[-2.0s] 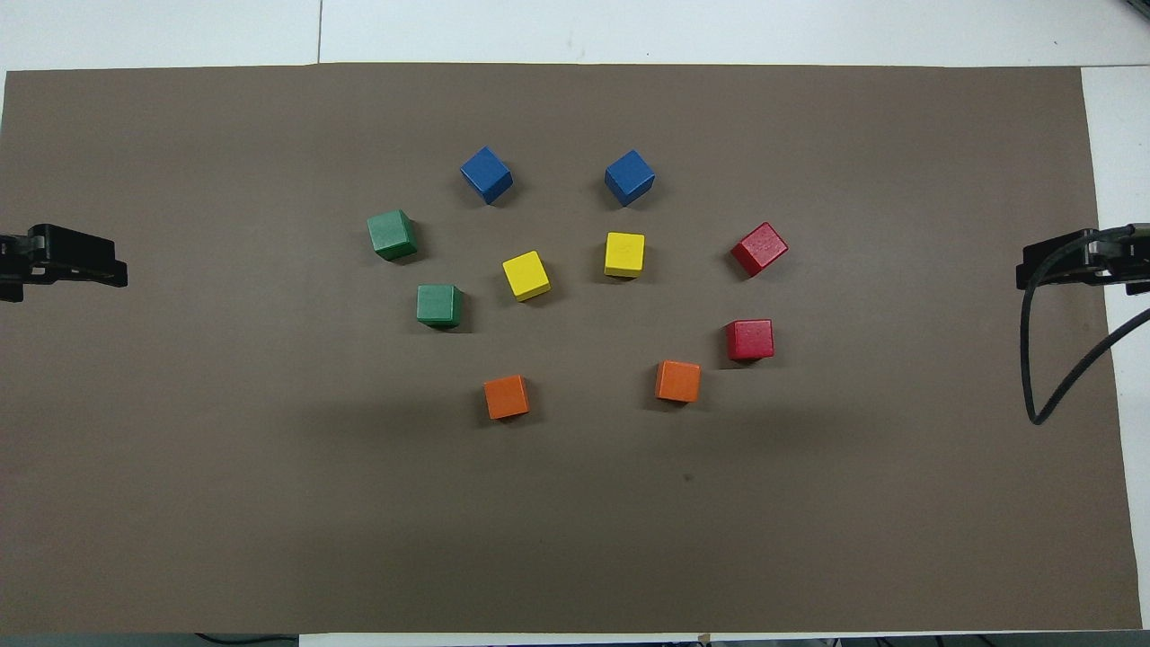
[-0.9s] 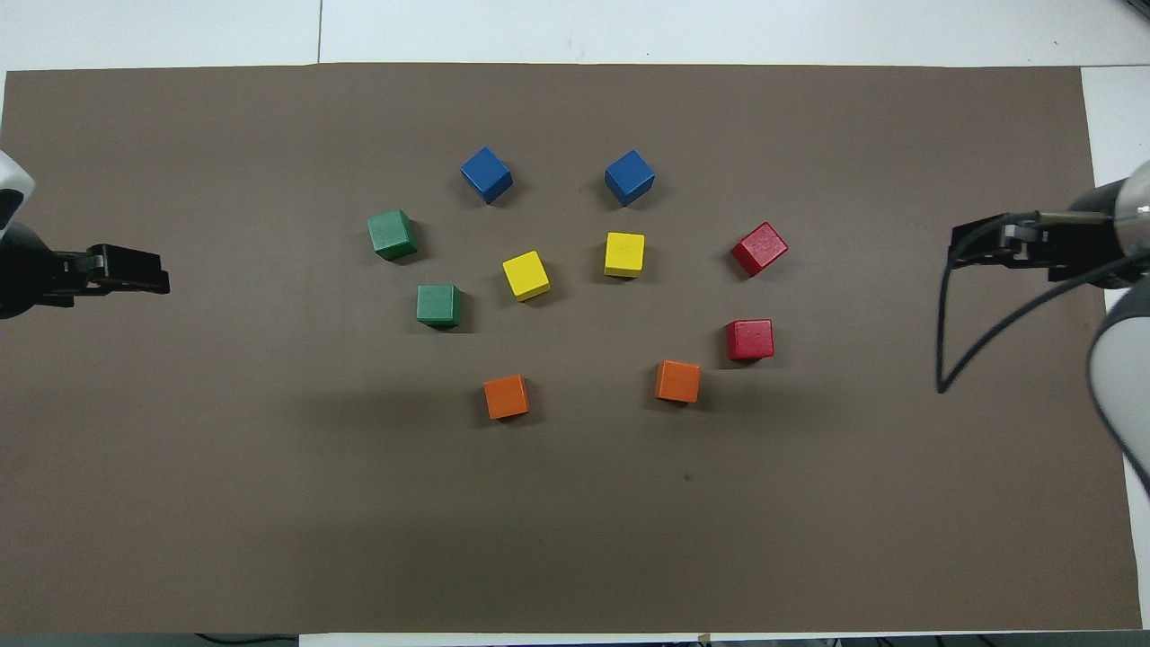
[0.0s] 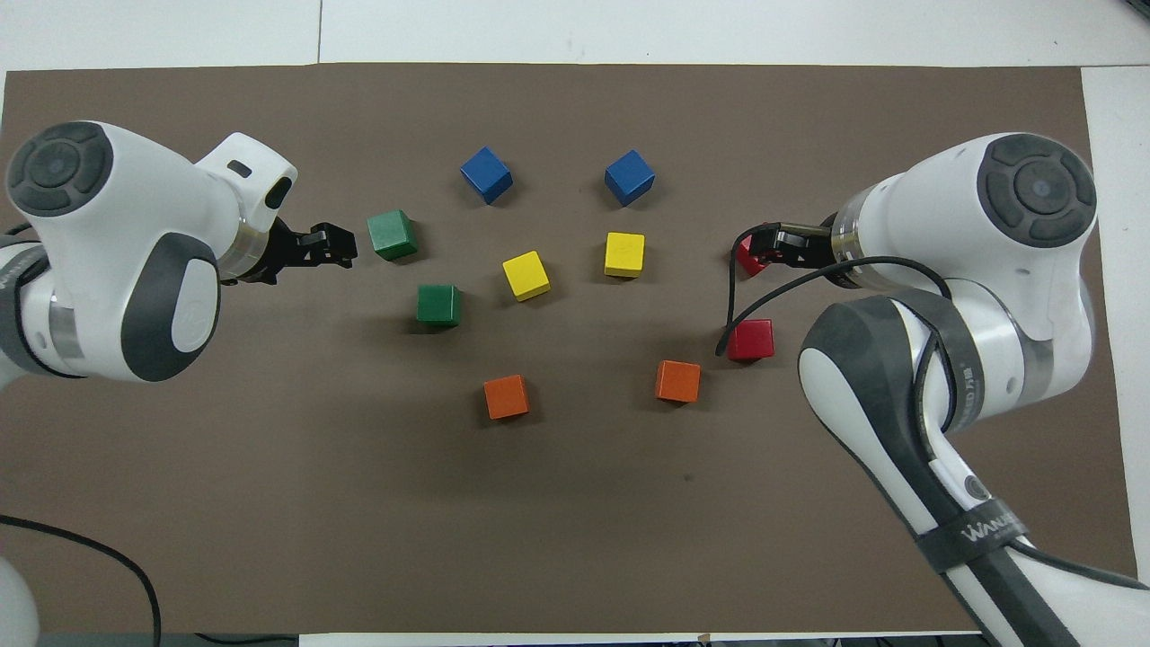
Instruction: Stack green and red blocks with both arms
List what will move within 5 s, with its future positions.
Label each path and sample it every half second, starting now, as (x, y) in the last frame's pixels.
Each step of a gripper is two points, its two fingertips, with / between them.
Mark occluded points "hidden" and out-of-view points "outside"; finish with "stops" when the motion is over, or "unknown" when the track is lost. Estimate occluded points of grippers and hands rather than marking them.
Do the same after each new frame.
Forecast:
green block: (392, 235) (392, 235) (392, 235) (392, 235) (392, 235) (392, 235) (382, 238) (290, 257) (199, 275) (137, 290) (143, 302)
red block: (751, 340) (751, 340) (751, 340) (751, 340) (751, 340) (751, 340) (762, 336) (828, 315) (894, 295) (939, 281) (933, 285)
robot's left gripper: (345, 255)/(278, 271) (392, 227)/(330, 249) (414, 230)/(355, 253) (418, 233)/(361, 256) (419, 221)/(362, 244) (422, 221)/(366, 242) (413, 230)/(381, 242) (340, 221)/(305, 230) (173, 270)/(135, 270) (162, 303)/(126, 301) (166, 313)/(131, 314)
robot's right gripper: (839, 273)/(765, 257) (822, 294)/(753, 278) (804, 314)/(737, 303) (786, 321)/(720, 318) (780, 330)/(717, 327) (780, 338)/(717, 336) (776, 337)/(741, 335) (953, 265)/(914, 267) (957, 273)/(919, 275) (955, 285)/(918, 287) (963, 288)/(914, 291)

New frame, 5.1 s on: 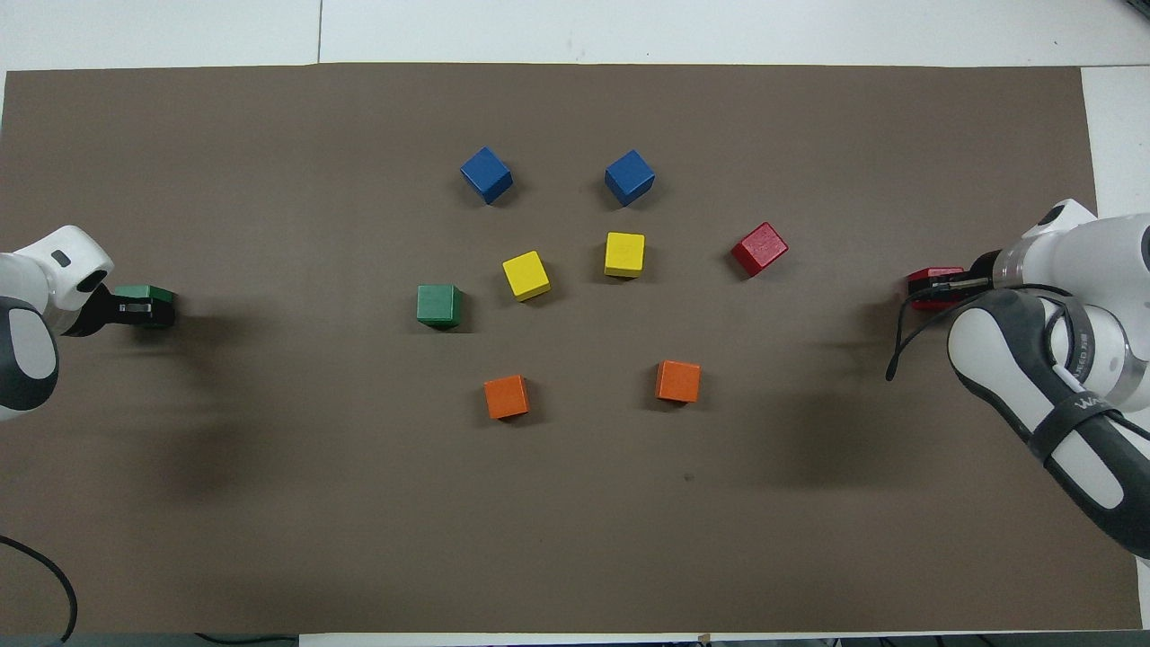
green block: (438, 306) (438, 306) (438, 306) (438, 306) (438, 306) (438, 306) (438, 306) (420, 301) (335, 281) (233, 284) (118, 302)
red block: (758, 250) (758, 250) (758, 250) (758, 250) (758, 250) (758, 250) (757, 250) (749, 254) (745, 255) (739, 256) (729, 257)
robot's left gripper: (167, 313)/(132, 314) (176, 309)/(117, 311) (163, 252)/(93, 257) (364, 232)/(294, 244) (461, 284)/(395, 286) (468, 292)/(405, 291) (470, 300)/(408, 298) (458, 302)/(423, 301) (371, 270)/(333, 272) (165, 291)/(123, 293) (119, 305)/(80, 307)
robot's right gripper: (969, 286)/(912, 293) (966, 265)/(902, 275) (906, 232)/(836, 231) (834, 235)/(773, 208) (811, 232)/(756, 197) (799, 228)/(747, 193) (778, 236)/(727, 201) (775, 244)/(725, 209) (773, 255)/(721, 223) (753, 262)/(696, 240) (743, 265)/(709, 254)

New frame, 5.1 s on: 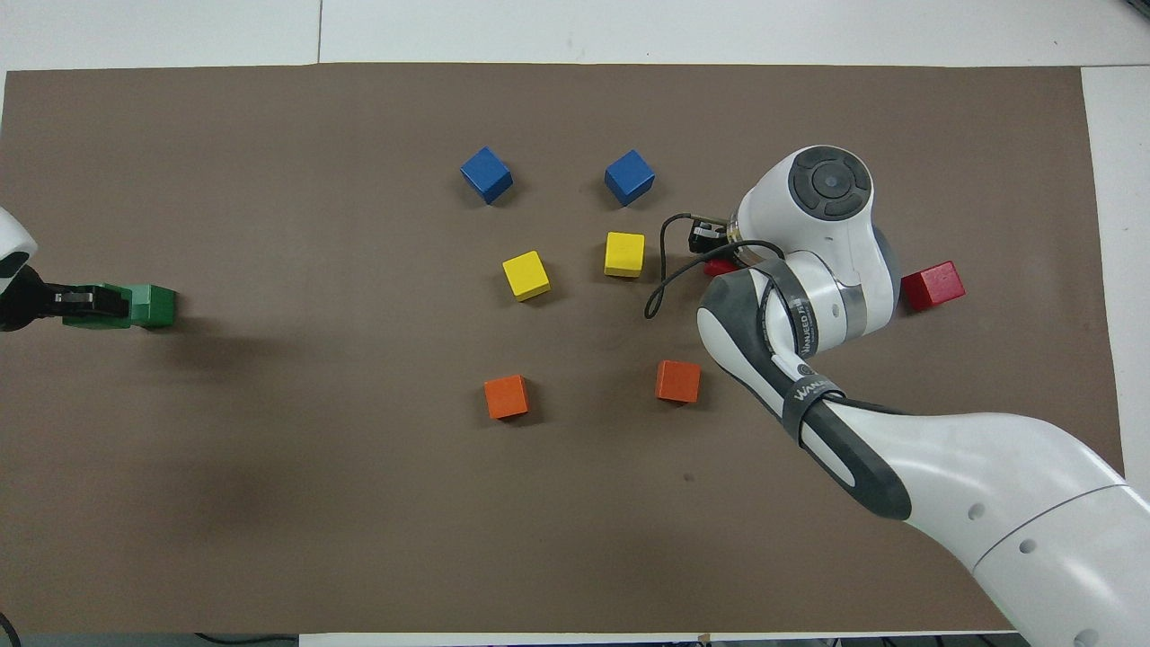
red block: (728, 257) (831, 217) (906, 223) (974, 245) (977, 257) (971, 263) (961, 268) (963, 270) (960, 273) stops
robot's left gripper: (120, 305)/(81, 307) (130, 298)/(93, 299) (133, 297)/(96, 299) (132, 290)/(95, 292) (133, 290)/(95, 290) (148, 298)/(85, 298) (138, 290)/(73, 289) (101, 268)/(29, 265) (55, 273)/outside (79, 269)/outside (87, 291)/outside
robot's right gripper: (745, 265)/(711, 255) (842, 221)/(802, 219) (980, 233)/(936, 241) (986, 251)/(945, 260) (993, 259)/(954, 271) (986, 262)/(948, 275) (975, 265)/(937, 277) (978, 267)/(942, 279) (976, 268)/(940, 281) stops

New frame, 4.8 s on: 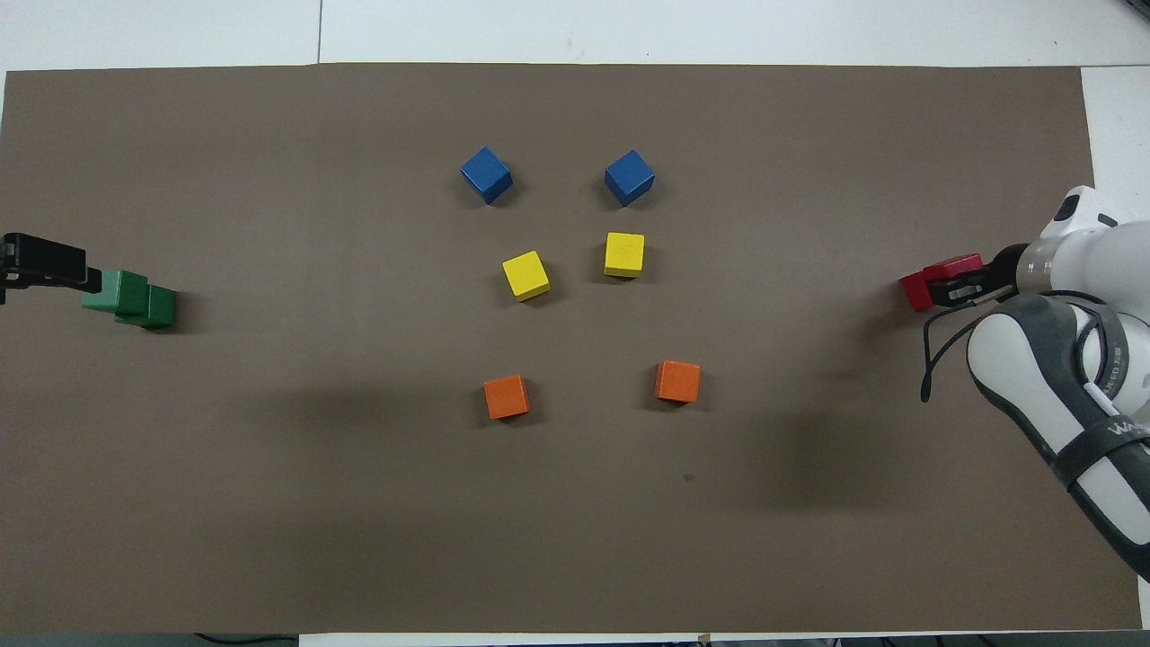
robot's left gripper: (88, 281)/outside (90, 302)/outside (108, 291)/(16, 308) (110, 289)/(17, 304) (114, 283)/(20, 295) (114, 281)/(20, 293) (118, 281)/(25, 294) (108, 280)/(13, 293) stops
robot's right gripper: (969, 274)/(933, 285) (969, 274)/(933, 286) (969, 274)/(933, 286) (968, 275)/(932, 287) (967, 275)/(931, 287) (980, 274)/(919, 294) (988, 262)/(924, 280) (998, 289)/(907, 293) (1065, 295)/(962, 295) (1065, 256)/(972, 257) (1076, 260)/(982, 261)

